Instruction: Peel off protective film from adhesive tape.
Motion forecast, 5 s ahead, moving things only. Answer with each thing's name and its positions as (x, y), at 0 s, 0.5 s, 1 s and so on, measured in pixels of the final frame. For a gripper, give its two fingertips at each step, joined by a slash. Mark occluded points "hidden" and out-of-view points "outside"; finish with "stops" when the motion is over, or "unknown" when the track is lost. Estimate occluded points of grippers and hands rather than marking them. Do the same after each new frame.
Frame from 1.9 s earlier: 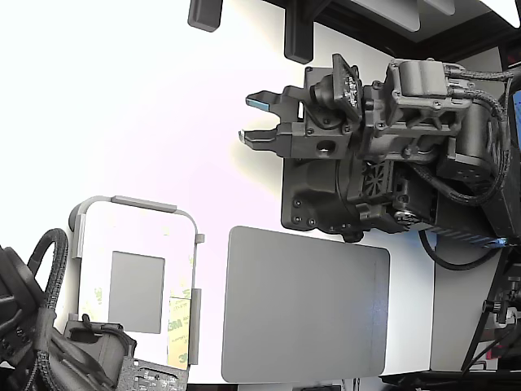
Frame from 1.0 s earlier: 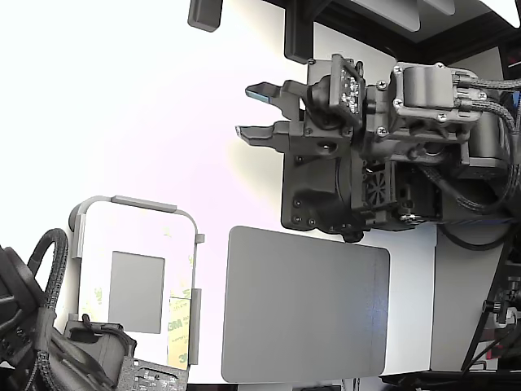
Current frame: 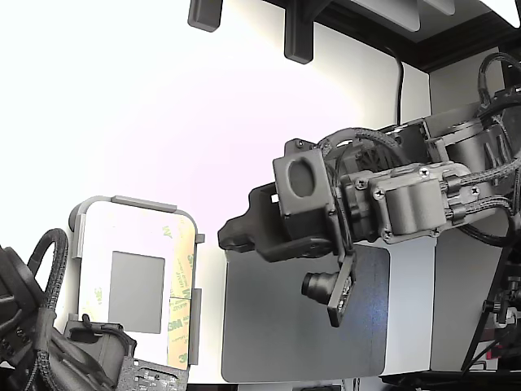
right gripper: (218, 236)/(221, 245) (191, 268)/(195, 276) (169, 303)/(174, 310) (159, 323)/(164, 329) (153, 329)/(157, 334) (148, 333)/(152, 339) stops

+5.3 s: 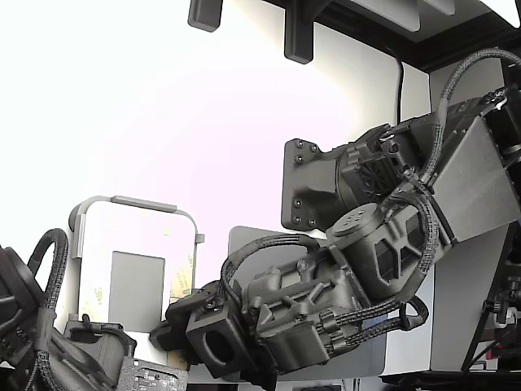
right gripper: (150, 335)/(154, 340) (152, 338)/(155, 343) (153, 343)/(156, 348) (152, 348)/(156, 354) (153, 353)/(157, 358) (154, 356)/(158, 361) (154, 357)/(158, 362) (154, 357)/(158, 362) (154, 357)/(158, 362) (156, 355)/(160, 360) (159, 352)/(163, 357)

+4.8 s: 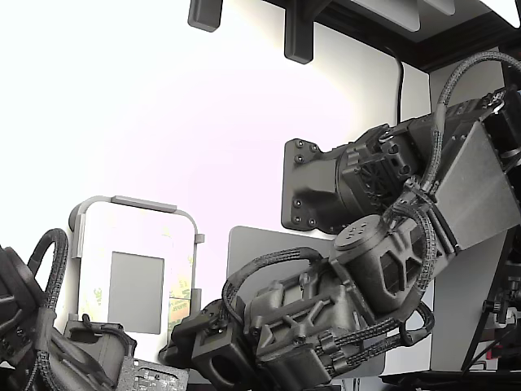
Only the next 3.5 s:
right gripper: (159, 353)/(163, 358) (160, 350)/(164, 356) (157, 349)/(161, 354) (154, 347)/(158, 353) (169, 323)/(168, 336) (183, 298)/(177, 320) (199, 194)/(210, 221) (239, 99)/(232, 138)

